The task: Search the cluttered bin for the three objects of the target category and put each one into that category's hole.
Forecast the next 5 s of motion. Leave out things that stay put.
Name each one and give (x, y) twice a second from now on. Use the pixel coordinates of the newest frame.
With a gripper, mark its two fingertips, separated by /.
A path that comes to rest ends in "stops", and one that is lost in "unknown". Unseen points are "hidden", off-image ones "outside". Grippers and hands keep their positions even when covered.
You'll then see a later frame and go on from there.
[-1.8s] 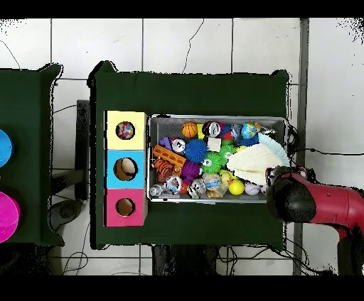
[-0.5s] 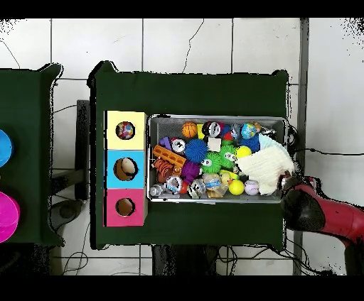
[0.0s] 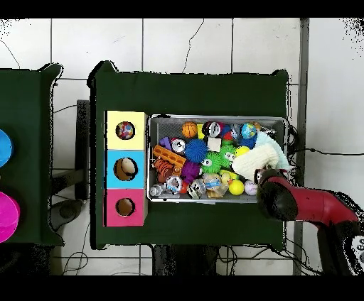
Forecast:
multicolored patterned cloth: hidden hidden hidden hidden hidden (253, 138) (253, 138) (251, 138) (239, 135) (225, 128) (223, 128)
cream cloth: (256, 162) (249, 162) (249, 164) (244, 161) (234, 155) (226, 147) (226, 149) (224, 148) (212, 146) (198, 142) (200, 145)
light blue cloth: (270, 151) (266, 151) (264, 149) (260, 146) (251, 141) (246, 137) (246, 139) (244, 138) (231, 134) (208, 122) (199, 123)
small orange basketball: (189, 129) (189, 129) (189, 129) (189, 129) (187, 129) (186, 129) (186, 129) (183, 129) (172, 129) (162, 129) (162, 129)
globe ball: (249, 131) (249, 131) (248, 131) (245, 130) (241, 128) (240, 128) (240, 128) (239, 128) (238, 128) (240, 130) (241, 130)
pale wooden cube: (214, 144) (214, 144) (214, 144) (214, 144) (210, 144) (207, 144) (207, 144) (205, 142) (196, 137) (187, 133) hidden
crushed black can: (212, 129) (212, 129) (212, 129) (212, 129) (211, 129) (209, 129) (208, 129) (204, 130) (187, 132) (178, 139) (177, 140)
yellow ball: (243, 153) (242, 152) (242, 150) (237, 148) (227, 145) (220, 140) (220, 141) (219, 139) (213, 132) hidden hidden
gripper: (271, 166)/(271, 166) (257, 165)/(257, 165) (257, 161)/(257, 161) (252, 155)/(252, 155) (242, 147)/(242, 147) (236, 140)/(236, 140) (237, 144)/(237, 144) (234, 143)/(234, 143) (216, 138)/(216, 138) (193, 137)/(193, 137) (196, 144)/(196, 144)

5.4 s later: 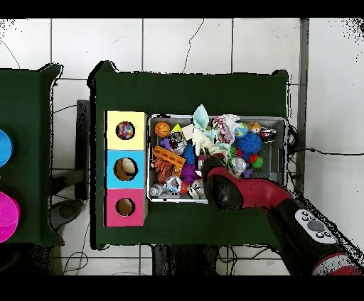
multicolored patterned cloth: (225, 128) (224, 130) (224, 131) (224, 132) (225, 133) (228, 134) (232, 135) (233, 135) (232, 135) (229, 134) (226, 133)
cream cloth: (208, 148) (213, 155) (215, 158) (215, 159) (216, 160) (216, 161) (218, 165) (219, 169) (218, 172) (210, 168) (205, 169)
light blue cloth: (205, 126) (213, 137) (216, 141) (217, 142) (219, 143) (221, 144) (225, 146) (225, 149) (223, 150) (219, 148) (216, 147)
blue spiky ball: (193, 154) (197, 155) (198, 154) (198, 154) (199, 154) (199, 154) (200, 153) (199, 152) (198, 151) (196, 149) (195, 148)
gripper: (205, 149)/(205, 149) (217, 156)/(217, 156) (221, 159)/(221, 159) (220, 162)/(220, 162) (223, 164)/(223, 164) (222, 166)/(226, 167) (223, 168)/(233, 170) (222, 176)/(233, 178) (218, 183)/(228, 185) (204, 176)/(214, 178) (190, 180)/(200, 182)

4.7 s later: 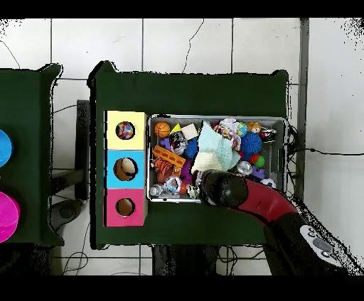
gripper: (198, 175)/(209, 177) (190, 184)/(200, 186) (195, 194)/(206, 196) (195, 195)/(207, 197) (206, 179)/(217, 181) (219, 168)/(231, 170) (229, 149)/(240, 150) (225, 140)/(236, 140) (224, 137)/(235, 137) (226, 137)/(237, 137) (224, 140)/(235, 140)

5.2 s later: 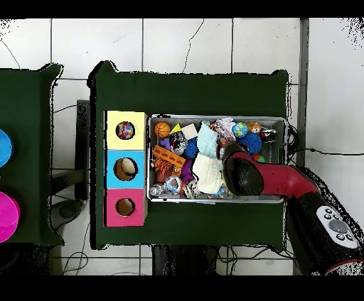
multicolored patterned cloth: (225, 133) (225, 133) (225, 133) (224, 132) (224, 132) (222, 133) (224, 139) (231, 138) (237, 138) (237, 138) (240, 140)
globe ball: (240, 129) (240, 129) (240, 129) (240, 129) (240, 129) (240, 129) (242, 130) (252, 129) (258, 128) stops
gripper: (223, 141)/(234, 140) (223, 140)/(233, 140) (224, 133)/(235, 132) (225, 127)/(236, 126) (221, 126)/(232, 125) (217, 135)/(228, 134) (220, 143)/(231, 142) (229, 138)/(240, 137) (242, 138)/(242, 138) (240, 139)/(240, 139) (243, 143)/(243, 143)

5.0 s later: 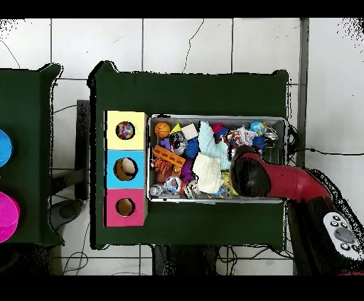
multicolored patterned cloth: (240, 140) (247, 139) (227, 138) (198, 137) (171, 129) (159, 109) (140, 108) (125, 118) (122, 129) stops
gripper: (243, 143)/(243, 143) (248, 142)/(248, 142) (233, 140)/(233, 140) (200, 142)/(200, 142) (169, 134)/(169, 134) (160, 113)/(160, 113) (139, 108)/(139, 108) (123, 123)/(123, 123) (124, 134)/(124, 134) (128, 134)/(128, 134) (128, 133)/(128, 133)

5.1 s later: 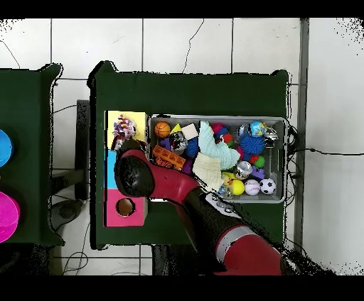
gripper: (128, 133)/(128, 133) (120, 129)/(131, 131) (121, 129)/(132, 132) (122, 128)/(134, 131) (135, 123)/(146, 126) (142, 120)/(153, 124) (143, 123)/(154, 126) (145, 121)/(157, 125) (141, 114)/(153, 118) (131, 117)/(143, 122) (117, 135)/(127, 140)

